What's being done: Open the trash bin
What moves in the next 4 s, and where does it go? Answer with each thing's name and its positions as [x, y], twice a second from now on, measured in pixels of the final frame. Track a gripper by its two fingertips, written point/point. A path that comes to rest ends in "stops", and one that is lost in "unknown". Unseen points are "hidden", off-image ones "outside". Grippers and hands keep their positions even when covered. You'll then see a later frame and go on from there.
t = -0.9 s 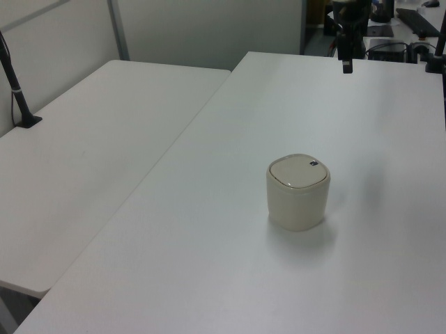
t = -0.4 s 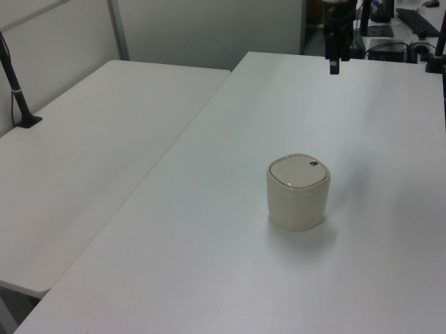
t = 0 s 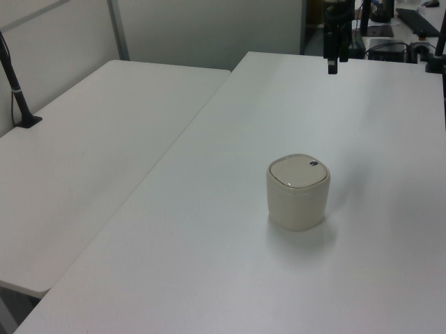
gripper: [343, 63]/[333, 74] [341, 66]/[334, 76] [334, 69]/[334, 70] [318, 100]/[319, 101] [303, 142]/[305, 143] [303, 160]/[305, 161] [300, 166]/[302, 167] [306, 131]/[309, 133] [322, 84]/[332, 92]

